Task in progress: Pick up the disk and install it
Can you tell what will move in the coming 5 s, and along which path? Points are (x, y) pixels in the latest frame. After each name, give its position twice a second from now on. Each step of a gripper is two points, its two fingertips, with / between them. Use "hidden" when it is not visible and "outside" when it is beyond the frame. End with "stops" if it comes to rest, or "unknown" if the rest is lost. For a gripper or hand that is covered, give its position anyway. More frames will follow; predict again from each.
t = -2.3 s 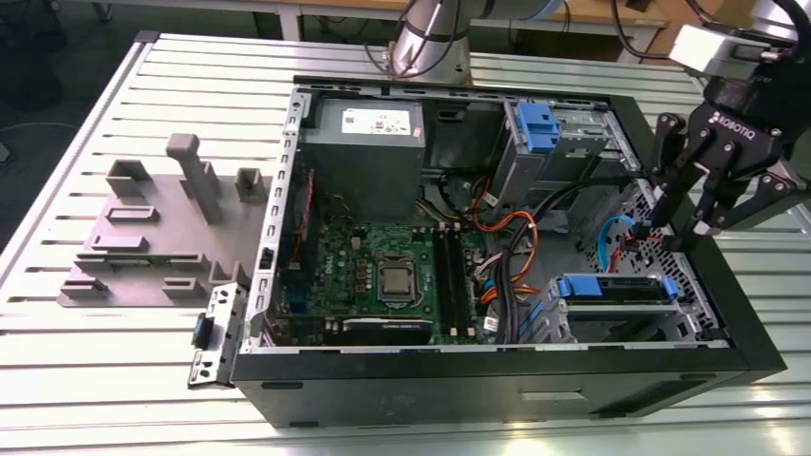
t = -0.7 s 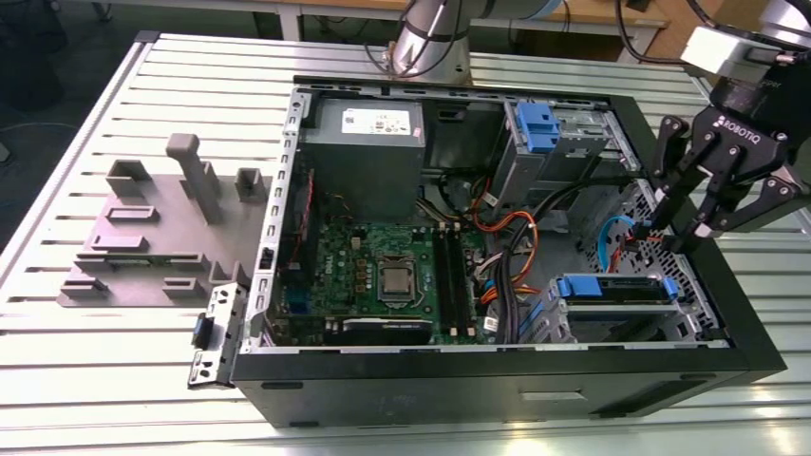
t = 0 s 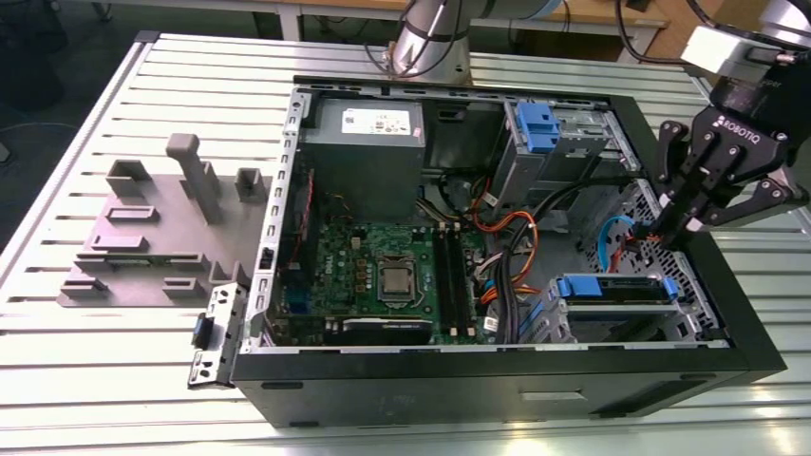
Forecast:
gripper: (659, 232)/(676, 248) (664, 238)/(670, 243) (667, 235)/(673, 241) (668, 234)/(673, 240) (667, 235)/(673, 241) (668, 239)/(674, 244) (667, 243)/(672, 249) (665, 245)/(671, 251) (666, 246)/(672, 252) (664, 247)/(670, 253) (659, 251)/(665, 256)

